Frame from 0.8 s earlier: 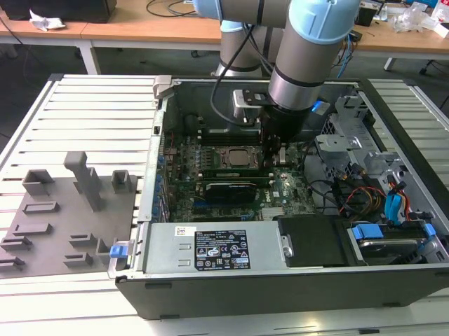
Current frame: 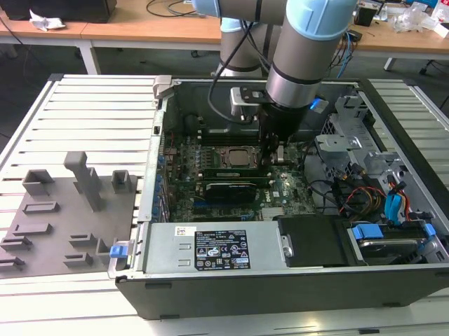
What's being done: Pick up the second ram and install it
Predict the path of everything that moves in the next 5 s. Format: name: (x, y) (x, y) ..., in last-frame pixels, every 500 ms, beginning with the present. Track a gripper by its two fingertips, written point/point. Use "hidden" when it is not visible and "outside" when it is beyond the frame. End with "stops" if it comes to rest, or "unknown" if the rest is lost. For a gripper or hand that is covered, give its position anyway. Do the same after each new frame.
robot gripper: (263, 168)/(263, 165) (252, 169)/(252, 166) (243, 169)/(243, 166) (234, 169)/(234, 166) (228, 169)/(228, 166) (229, 169)/(229, 166) (230, 170)/(230, 167) (232, 170)/(232, 167) (235, 168)/(235, 165) (238, 166)/(238, 163) (240, 164)/(240, 161)

